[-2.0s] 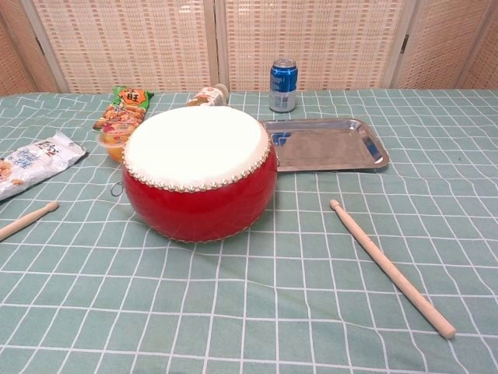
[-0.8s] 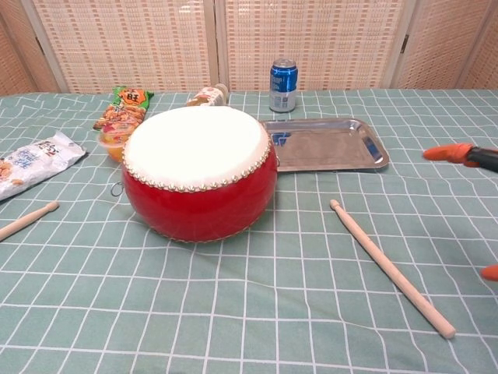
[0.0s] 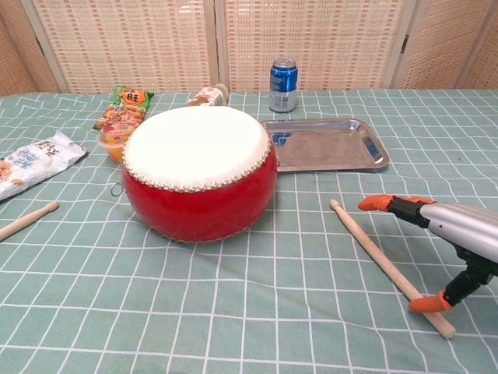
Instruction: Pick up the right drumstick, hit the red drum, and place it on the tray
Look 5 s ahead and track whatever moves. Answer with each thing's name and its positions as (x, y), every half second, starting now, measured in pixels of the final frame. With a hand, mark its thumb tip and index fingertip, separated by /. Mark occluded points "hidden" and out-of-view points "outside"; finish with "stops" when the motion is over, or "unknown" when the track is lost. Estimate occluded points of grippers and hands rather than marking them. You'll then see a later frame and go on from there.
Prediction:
wooden drumstick: (392, 270) (398, 252) (403, 230) (406, 225) (406, 225) (401, 216) (388, 170) (391, 139) (391, 146) (405, 148) (417, 154)
five-fingered robot hand with orange fingertips: (410, 305)/(360, 206) (441, 273)/(398, 183) (427, 243)/(393, 178) (397, 219)/(384, 191) (376, 224)/(368, 205) (365, 221)/(360, 213) (372, 168)/(369, 151) (390, 123)/(384, 116) (393, 127)/(385, 123) (398, 145)/(388, 137) (384, 170)/(379, 163)

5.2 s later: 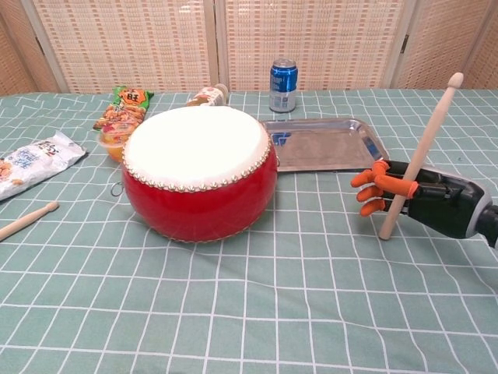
wooden drumstick: (421, 157) (398, 164) (390, 156) (381, 117) (330, 94) (281, 101) (280, 100) (277, 81) (276, 72) (278, 74) (284, 96)
five-fingered robot hand with orange fingertips: (377, 181)/(375, 175) (353, 187)/(383, 186) (348, 175)/(394, 179) (351, 140)/(391, 142) (322, 117)/(352, 112) (288, 113)/(305, 107) (288, 112)/(305, 105) (283, 99)/(304, 93) (280, 94)/(302, 88) (283, 95)/(304, 89) (290, 110)/(309, 105)

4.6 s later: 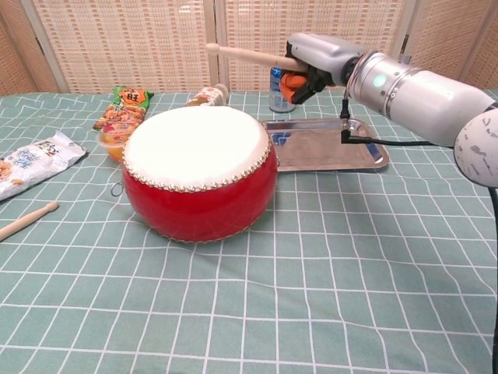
wooden drumstick: (277, 61) (286, 104) (282, 101) (278, 91) (279, 58) (284, 108) (279, 60) (300, 69) (320, 82) (337, 116) (330, 140)
five-fingered robot hand with orange fingertips: (281, 87)/(304, 79) (292, 116)/(310, 111) (289, 113)/(307, 109) (285, 106)/(304, 102) (279, 84)/(304, 80) (289, 119)/(307, 116) (281, 86)/(305, 83) (301, 94)/(323, 89) (322, 105)/(341, 98) (341, 131)/(351, 122) (336, 137)/(334, 126)

